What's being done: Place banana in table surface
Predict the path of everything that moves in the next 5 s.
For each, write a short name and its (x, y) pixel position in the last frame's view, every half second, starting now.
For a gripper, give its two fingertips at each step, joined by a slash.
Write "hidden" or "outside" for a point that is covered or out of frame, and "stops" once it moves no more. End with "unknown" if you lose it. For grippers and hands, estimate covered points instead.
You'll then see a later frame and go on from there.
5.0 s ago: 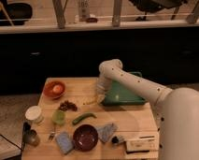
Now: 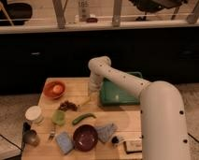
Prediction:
robot's right gripper: (91, 101)/(89, 97) (92, 102)/(89, 97) (93, 104)/(88, 96) (93, 103)/(88, 96) (94, 103)/(89, 97) (93, 103)/(90, 98) (94, 103)/(91, 100) (93, 103)/(92, 101) stops

